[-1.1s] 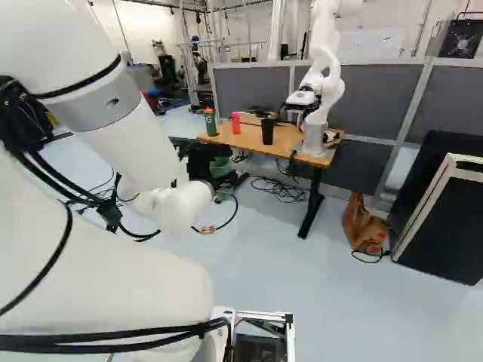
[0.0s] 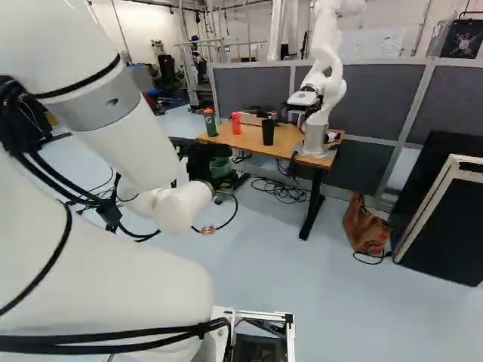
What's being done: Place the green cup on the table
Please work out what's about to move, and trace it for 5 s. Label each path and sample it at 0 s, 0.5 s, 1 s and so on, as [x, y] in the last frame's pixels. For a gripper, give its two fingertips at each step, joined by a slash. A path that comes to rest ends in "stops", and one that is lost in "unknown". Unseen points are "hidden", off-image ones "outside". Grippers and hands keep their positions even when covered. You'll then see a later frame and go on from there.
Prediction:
green cup: [222, 178] [222, 178] [222, 178] [222, 178] [223, 176] [224, 170] [233, 166] [242, 161] [253, 159] [265, 158] [268, 159]
left gripper: [235, 176]/[217, 170] [235, 176]/[217, 170] [235, 176]/[217, 170] [235, 176]/[217, 170] [235, 174]/[217, 168] [238, 169]/[220, 164] [245, 164]/[228, 158] [254, 161]/[237, 155] [264, 159]/[249, 153] [274, 159]/[260, 152] [277, 159]/[264, 153]
right gripper: [281, 121]/[302, 125] [297, 133]/[327, 138] [312, 145]/[351, 151] [346, 168]/[398, 176] [397, 214]/[474, 232] stops

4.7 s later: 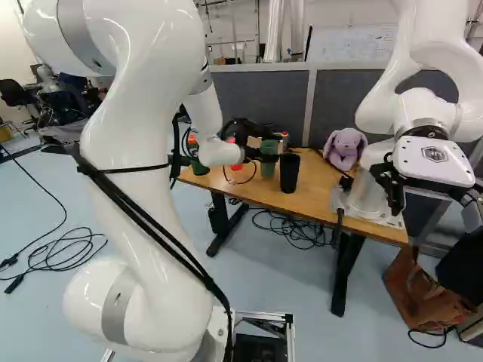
left gripper: [277, 158]/[264, 152] [276, 159]/[264, 153] [278, 162]/[262, 152] [280, 163]/[261, 150] [280, 160]/[265, 146] [281, 154]/[273, 140] [281, 150]/[276, 136] [281, 147]/[275, 134] [280, 144]/[273, 132] [279, 143]/[271, 132] [273, 146]/[265, 134]

